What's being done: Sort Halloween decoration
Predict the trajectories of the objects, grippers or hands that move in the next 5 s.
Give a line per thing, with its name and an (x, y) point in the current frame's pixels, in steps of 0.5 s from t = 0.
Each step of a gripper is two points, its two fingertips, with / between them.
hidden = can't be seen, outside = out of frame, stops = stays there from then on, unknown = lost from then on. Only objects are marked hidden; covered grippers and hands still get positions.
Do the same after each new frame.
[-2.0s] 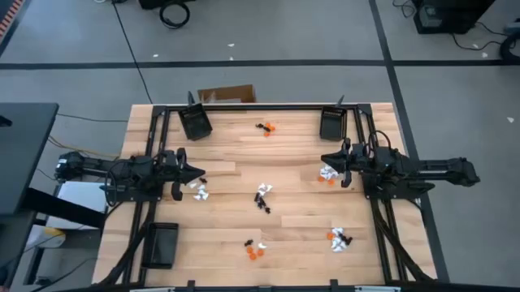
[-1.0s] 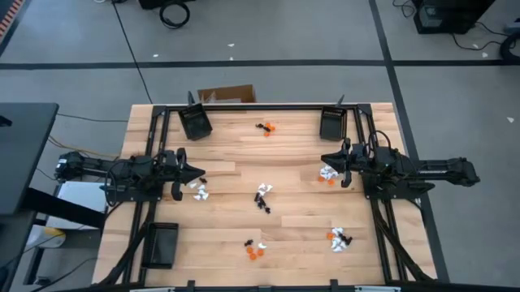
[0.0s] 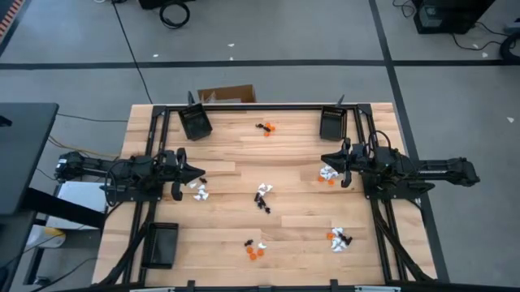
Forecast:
robot's left gripper: (206, 173)/(206, 174) (191, 157)/(191, 158) (204, 148)/(204, 149) (208, 136)/(212, 139) (205, 132)/(211, 132) (192, 140)/(198, 141) (186, 124)/(193, 124) (204, 112)/(210, 114) (207, 126)/(212, 129) (194, 127)/(200, 129) (230, 117)/(233, 120)
robot's right gripper: (321, 158)/(321, 156) (339, 127)/(339, 126) (329, 122)/(328, 122) (294, 119)/(294, 119) (283, 112)/(285, 111) (279, 102)/(280, 101) (281, 99)/(282, 99) (288, 98)/(289, 98) (287, 101)/(288, 101) (286, 104)/(288, 104) (292, 122)/(294, 122)

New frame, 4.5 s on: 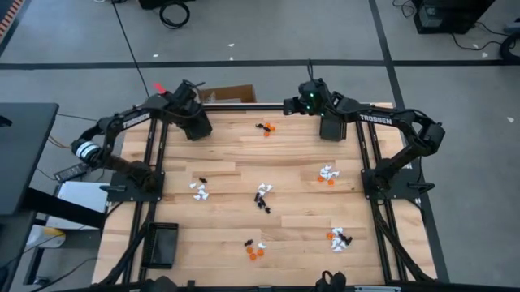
small black decoration: (260, 126) (260, 126) (260, 126) (260, 126) (260, 126) (260, 126) (260, 126) (260, 127) (249, 124) hidden hidden
robot's left gripper: (194, 127)/(200, 129) (230, 117)/(233, 120) (251, 118)/(253, 123) (254, 119)/(255, 125) (258, 119)/(259, 126) (259, 121)/(259, 127) (259, 124)/(259, 129) (256, 127)/(256, 129) (245, 125)/(245, 126) (204, 116)/(205, 117) (184, 118)/(191, 122)
robot's right gripper: (286, 104)/(288, 104) (292, 122)/(294, 122) (289, 129)/(292, 128) (292, 128)/(299, 124) (294, 133)/(302, 129) (295, 134)/(303, 130) (296, 132)/(303, 129) stops

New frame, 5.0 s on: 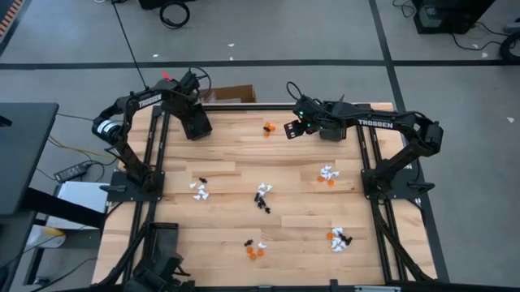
robot's left gripper: (184, 118)/(191, 122) (183, 111)/(191, 115) (195, 96)/(202, 101) (233, 97)/(235, 100) (258, 118)/(260, 122) (262, 122)/(266, 125) (262, 124)/(267, 129) (254, 128)/(260, 133) (258, 127)/(259, 133) (262, 123)/(261, 130) (259, 133)/(258, 138)
robot's right gripper: (293, 130)/(301, 127) (292, 131)/(300, 128) (296, 141)/(304, 139) (288, 143)/(295, 139) (291, 138)/(299, 135) (298, 145)/(306, 141) (300, 143)/(308, 139) (301, 142)/(308, 139) (302, 138)/(310, 135) stops

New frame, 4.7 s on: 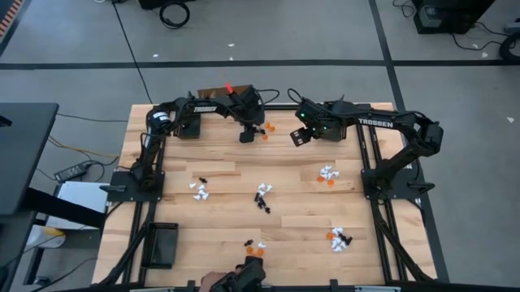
small black decoration: (262, 131) (262, 133) (263, 134) (263, 134) (263, 134) (265, 136) (258, 137) (266, 153) (268, 157) (267, 157) (263, 155)
robot's left gripper: (260, 126)/(259, 133) (256, 136)/(255, 141) (249, 134)/(250, 139) (263, 127)/(262, 133) (262, 131)/(260, 136) (263, 133)/(262, 138) (254, 134)/(254, 136) (233, 120)/(233, 120) (266, 146)/(264, 151) (273, 154)/(271, 160) (271, 158)/(270, 160)
robot's right gripper: (301, 138)/(308, 135) (300, 137)/(307, 134) (299, 136)/(307, 133) (298, 139)/(305, 137) (296, 141)/(304, 139) (294, 148)/(301, 146) (293, 148)/(301, 147) (294, 144)/(302, 143) (294, 148)/(303, 146) (300, 168)/(309, 168) (300, 172)/(309, 173)

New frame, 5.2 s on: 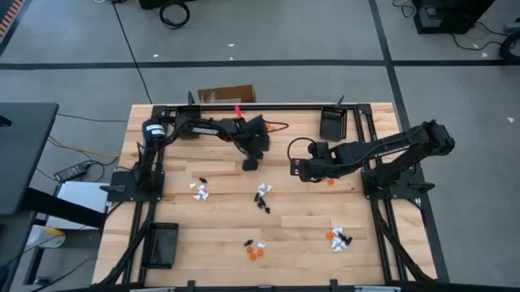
robot's left gripper: (262, 155)/(262, 157) (220, 109)/(221, 111) (189, 114)/(193, 116) (190, 116)/(197, 120) (198, 121)/(205, 126) (203, 158)/(210, 162) (198, 175)/(203, 182) (200, 176)/(204, 183) (207, 175)/(208, 176) (201, 136)/(203, 137) (182, 127)/(189, 129)
robot's right gripper: (300, 168)/(309, 169) (295, 153)/(303, 154) (290, 149)/(299, 149) (289, 149)/(297, 150) (285, 153)/(293, 150) (278, 157)/(284, 153) (281, 166)/(288, 163) (280, 165)/(287, 163) (280, 171)/(288, 169) (281, 173)/(288, 170) (265, 179)/(271, 175)

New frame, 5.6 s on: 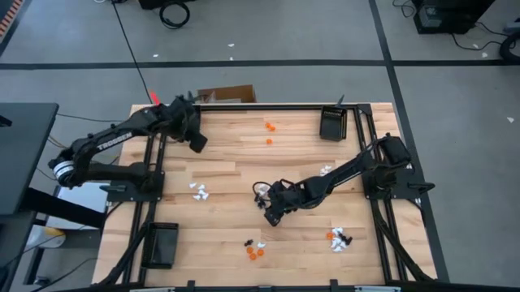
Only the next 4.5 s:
small black decoration: (267, 210) hidden (254, 198) (249, 180) (246, 175) (245, 173) hidden hidden hidden hidden
robot's left gripper: (195, 137)/(203, 142) (212, 153)/(217, 161) (222, 165)/(224, 173) (237, 170)/(238, 179) (247, 169)/(248, 178) (248, 173)/(248, 174) (193, 197)/(194, 199) (190, 153)/(192, 154) (187, 122)/(193, 125) (193, 124)/(202, 129)
robot's right gripper: (268, 211)/(273, 205) (267, 212)/(270, 208) (257, 202)/(257, 202) (250, 177)/(250, 177) (248, 174)/(249, 174) (248, 175)/(248, 174) (252, 174)/(257, 169) (254, 173)/(259, 169) (269, 179)/(275, 177) (310, 219)/(317, 217)

